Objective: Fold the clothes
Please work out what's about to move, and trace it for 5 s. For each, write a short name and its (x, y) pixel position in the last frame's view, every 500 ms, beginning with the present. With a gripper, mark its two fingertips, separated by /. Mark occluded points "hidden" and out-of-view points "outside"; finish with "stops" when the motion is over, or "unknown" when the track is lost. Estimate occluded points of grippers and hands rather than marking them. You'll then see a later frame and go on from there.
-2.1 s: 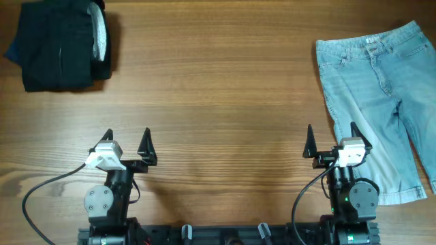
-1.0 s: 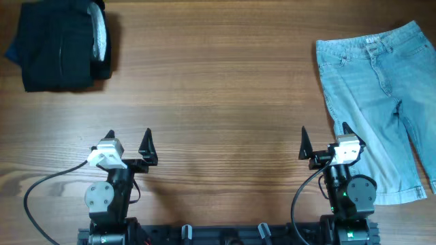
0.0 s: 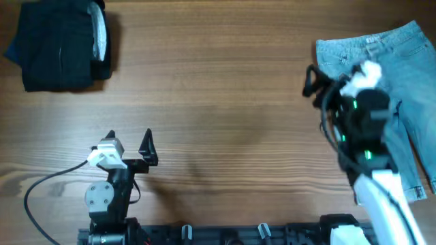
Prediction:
light blue denim shorts: (381, 110) (381, 110) (381, 110) (326, 107) (251, 106) (241, 114) (241, 114) (242, 112) (245, 107) stops
robot's right gripper: (309, 65)/(340, 74) (317, 45)/(348, 52) (323, 62)/(330, 63) (258, 52)/(259, 52) (170, 129)/(170, 128) (222, 106)/(252, 89) (329, 96)/(329, 96) (329, 92)/(329, 93) (327, 63)/(327, 63) (343, 59)/(360, 65) (316, 136)/(336, 144)

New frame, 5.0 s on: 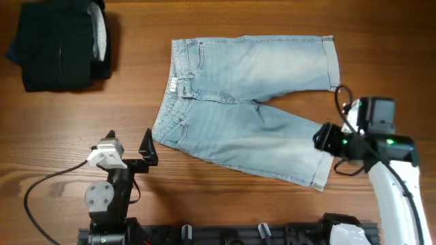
light blue denim shorts: (246, 107) (246, 107) (246, 107) (246, 107) (246, 107) (246, 107) (246, 107) (246, 107) (247, 105) (240, 98) (232, 88)
robot's left gripper: (115, 131)/(148, 130) (115, 131)/(148, 130) (115, 131)/(148, 130) (115, 131)/(148, 130) (114, 131)/(148, 130) (119, 117)/(151, 113) (143, 116)/(170, 115) (152, 131)/(173, 129) (164, 131)/(164, 131) (157, 130)/(157, 130) (146, 104)/(146, 104)
robot's right gripper: (316, 136)/(336, 144) (312, 163)/(328, 177) (312, 170)/(327, 185) (312, 174)/(313, 174) (311, 173)/(312, 174) (311, 173)/(311, 173) (311, 173)/(311, 173) (310, 171)/(310, 172) (307, 167)/(308, 168) (314, 153)/(315, 154) (319, 104)/(319, 105)

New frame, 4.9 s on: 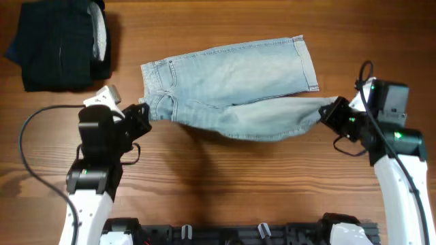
light blue denim shorts: (233, 91) (230, 75) (227, 71) (226, 69) (224, 68) (223, 67) (223, 67) (231, 72) (244, 85) (247, 88) (247, 88)
robot's left gripper: (145, 107)/(145, 107) (143, 84)/(143, 84) (146, 57)/(146, 57) (130, 49)/(149, 33) (155, 56)/(155, 56) (155, 53)/(155, 53) (159, 61)/(159, 61) (164, 73)/(164, 73) (184, 91)/(184, 91) stops
robot's right gripper: (322, 111)/(322, 111) (315, 78)/(316, 79) (304, 62)/(305, 62) (297, 42)/(313, 58) (289, 64)/(289, 64) (290, 62)/(290, 62) (285, 78)/(285, 78) (291, 87)/(291, 87) (310, 105)/(310, 105) (308, 92)/(308, 93) (285, 91)/(285, 91)

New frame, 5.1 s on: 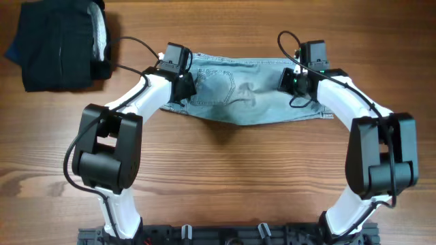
light blue denim shorts: (247, 88) (247, 88) (247, 88) (247, 88) (247, 88) (247, 89) (252, 89) (283, 87) (270, 89) (258, 90) (252, 91)
robot's left gripper: (185, 91)/(185, 91) (185, 91)/(185, 91) (185, 91)/(185, 91) (185, 90)/(185, 90) (185, 90)/(185, 90) (185, 90)/(185, 90) (187, 82)/(187, 82) (174, 75)/(174, 75) (167, 79)/(167, 78) (167, 80)/(167, 80) (167, 82)/(167, 82)
robot's right gripper: (285, 86)/(285, 86) (284, 63)/(284, 63) (323, 70)/(351, 78) (315, 87)/(341, 97) (312, 95)/(335, 106) (309, 99)/(313, 101) (316, 97)/(316, 97) (344, 75)/(346, 75) (277, 95)/(278, 95) (270, 95)/(271, 96) (264, 84)/(265, 84)

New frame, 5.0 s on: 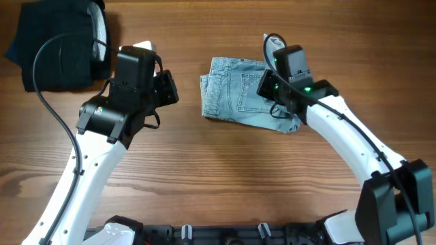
robot's right gripper: (264, 84)/(265, 84) (245, 81)/(252, 83) (230, 88)/(235, 89) (257, 99)/(257, 99) (227, 97)/(227, 97) (245, 84)/(245, 84) (239, 99)/(239, 99) (224, 104)/(224, 104) (274, 83)/(274, 83) (266, 75)/(266, 75) (250, 60)/(250, 60)

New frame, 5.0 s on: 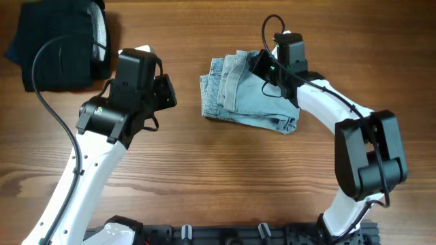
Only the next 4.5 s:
light blue denim shorts: (251, 91) (251, 91) (251, 91) (251, 91) (251, 91) (245, 92) (239, 93) (236, 94) (235, 94) (232, 93)
robot's left gripper: (163, 88)/(164, 87) (163, 88)/(164, 88) (163, 88)/(164, 88) (165, 86)/(165, 85) (165, 86)/(165, 86) (165, 86)/(165, 86) (162, 86)/(163, 86) (185, 101)/(185, 101) (192, 103)/(192, 103) (195, 105)/(195, 105)
robot's right gripper: (250, 60)/(250, 61) (252, 56)/(252, 56) (242, 64)/(242, 64) (222, 75)/(236, 76) (216, 93)/(235, 93) (227, 94)/(227, 94) (213, 92)/(213, 92) (210, 93)/(211, 93) (205, 90)/(205, 90) (198, 77)/(199, 77)

